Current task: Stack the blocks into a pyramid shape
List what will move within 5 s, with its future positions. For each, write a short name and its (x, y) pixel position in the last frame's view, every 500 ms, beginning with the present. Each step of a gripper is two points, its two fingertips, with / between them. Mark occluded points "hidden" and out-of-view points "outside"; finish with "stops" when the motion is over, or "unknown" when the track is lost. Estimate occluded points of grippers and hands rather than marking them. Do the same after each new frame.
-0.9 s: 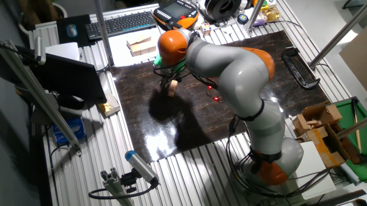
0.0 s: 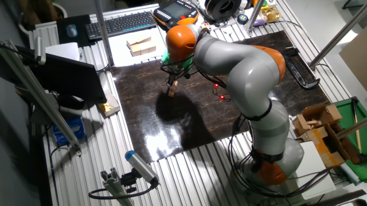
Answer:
gripper: (171, 79)/(169, 84) (173, 80)/(171, 84) (174, 80)/(172, 85) (174, 81)/(173, 85) (174, 81)/(173, 86) (174, 81)/(172, 86) (174, 81)/(173, 86) (174, 81)/(173, 86) (174, 80)/(173, 87) (176, 77)/(175, 85) (181, 79)/(181, 80)

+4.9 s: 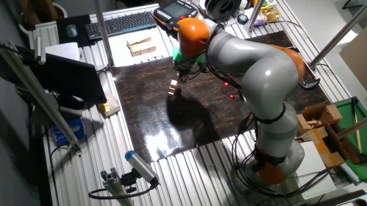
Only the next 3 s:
gripper: (180, 78)/(180, 81) (185, 79)/(185, 79) (187, 78)/(187, 78) (190, 80)/(190, 80) (191, 80)/(191, 80) (191, 80)/(191, 80) (195, 78)/(195, 78)

